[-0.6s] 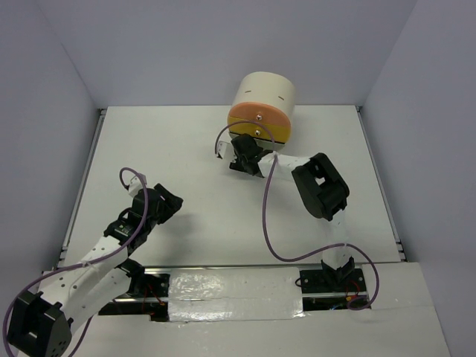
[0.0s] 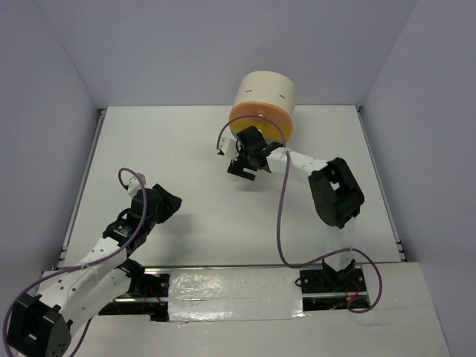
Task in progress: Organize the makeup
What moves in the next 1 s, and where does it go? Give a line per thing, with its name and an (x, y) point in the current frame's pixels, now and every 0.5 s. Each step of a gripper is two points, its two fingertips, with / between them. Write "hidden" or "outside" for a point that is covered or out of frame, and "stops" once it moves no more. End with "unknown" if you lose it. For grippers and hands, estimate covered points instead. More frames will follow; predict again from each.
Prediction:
robot's left gripper: (171, 206)/(180, 199) (168, 193)/(186, 186) (164, 180)/(183, 176)
robot's right gripper: (247, 172)/(253, 151) (266, 132)/(284, 112) (285, 146)/(309, 133)

